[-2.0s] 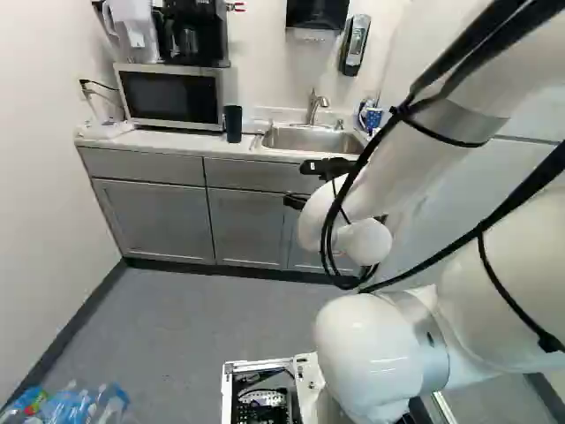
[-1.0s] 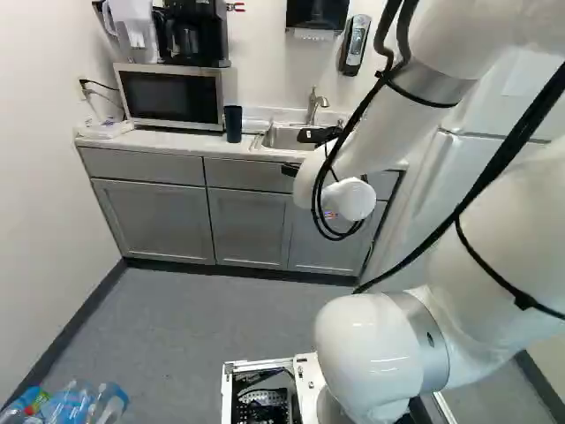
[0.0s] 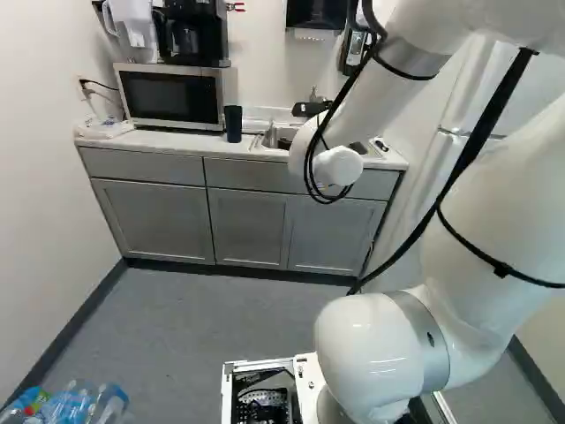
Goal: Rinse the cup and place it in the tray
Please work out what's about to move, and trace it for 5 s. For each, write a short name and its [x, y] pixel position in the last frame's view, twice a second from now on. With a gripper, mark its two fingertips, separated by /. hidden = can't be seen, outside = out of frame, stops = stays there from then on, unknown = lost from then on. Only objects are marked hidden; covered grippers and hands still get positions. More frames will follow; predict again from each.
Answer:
robot gripper: [284, 141]/[330, 146] [282, 129]/[327, 133] [279, 117]/[324, 122] [278, 109]/[322, 114] [277, 103]/[320, 108] [277, 98]/[321, 102] [278, 92]/[321, 97] [279, 86]/[322, 90] stops

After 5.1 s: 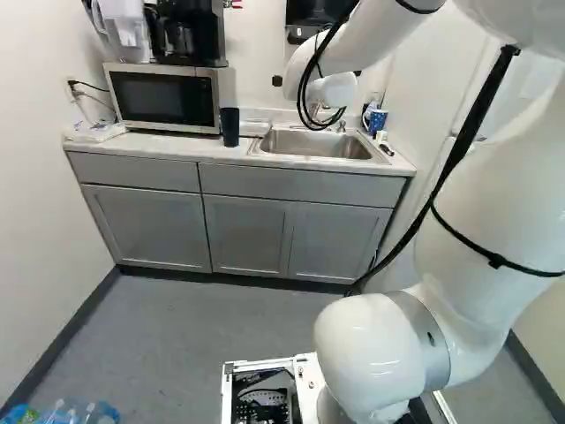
dark blue cup: [230, 126] [221, 130] [219, 132] [224, 133] [228, 134] stops
robot gripper: [279, 83]/[322, 87] [279, 83]/[322, 87] [279, 83]/[322, 87] [279, 83]/[322, 87] [279, 83]/[322, 87] [279, 83]/[322, 87] [279, 83]/[322, 87] [280, 83]/[321, 87] [285, 86]/[325, 90] [292, 89]/[330, 93] [302, 93]/[339, 96]

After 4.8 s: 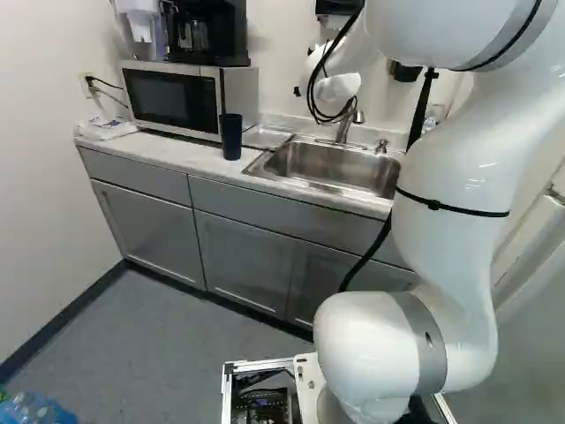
robot gripper: [298, 92]/[335, 95] [308, 94]/[345, 97] [313, 94]/[350, 97] [313, 90]/[349, 94] [313, 88]/[349, 92] [314, 87]/[350, 91] [318, 89]/[357, 92] [325, 92]/[366, 97] [330, 103]/[374, 108] [336, 114]/[381, 119] [337, 127]/[385, 132]

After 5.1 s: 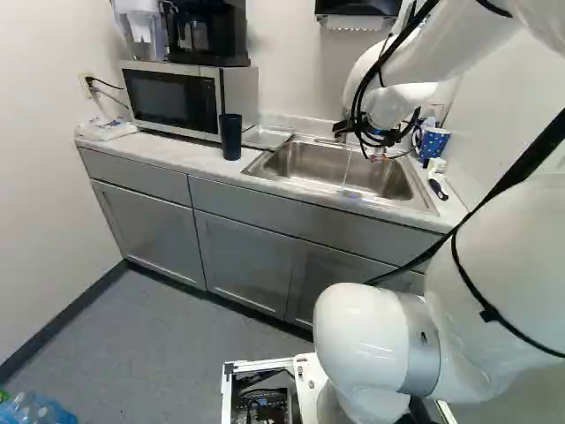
robot gripper: [337, 130]/[385, 135] [337, 131]/[385, 136] [326, 133]/[374, 139] [313, 135]/[361, 140] [298, 134]/[346, 140] [283, 134]/[331, 140] [267, 134]/[315, 140] [252, 134]/[300, 139] [237, 133]/[284, 138] [229, 133]/[274, 137] [220, 132]/[264, 136]

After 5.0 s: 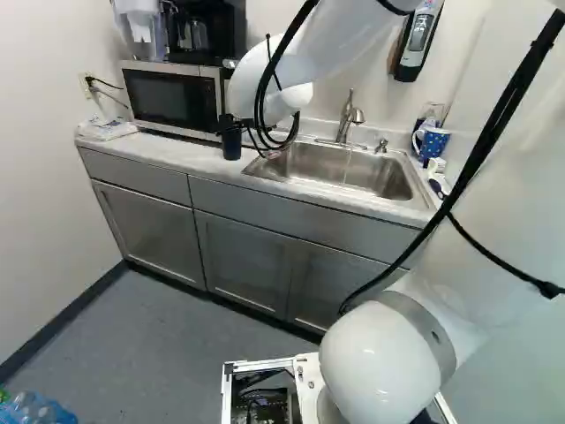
dark blue cup: [231, 137] [231, 137] [231, 137] [231, 137] [231, 137] [231, 137] [231, 137] [231, 137] [235, 131] [247, 122] [261, 117]
robot gripper: [220, 132]/[264, 136] [217, 132]/[260, 135] [215, 131]/[256, 134] [214, 130]/[254, 134] [213, 131]/[252, 135] [213, 134]/[252, 138] [214, 134]/[251, 138] [220, 135]/[244, 137] [226, 130]/[246, 131] [238, 121]/[258, 122] [252, 116]/[272, 118]

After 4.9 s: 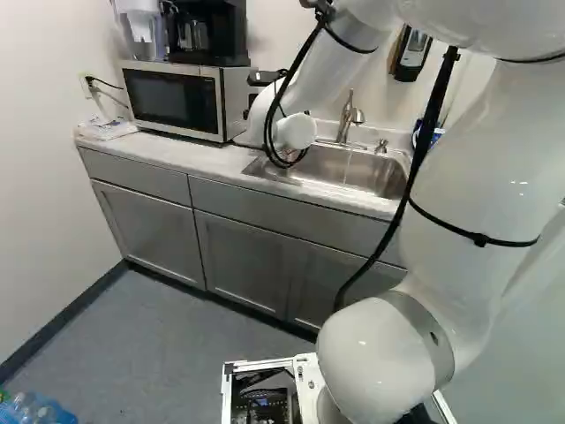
dark blue cup: [259, 117] [272, 117] [284, 120] [297, 126] [313, 135] [326, 142] [335, 147] [344, 149] [351, 150] stops
robot gripper: [249, 116]/[269, 117] [262, 116]/[283, 118] [274, 119]/[295, 121] [287, 125]/[308, 127] [303, 133]/[323, 136] [316, 141]/[336, 143] [326, 145]/[346, 148] [335, 147]/[355, 150] [342, 148]/[362, 151] stops

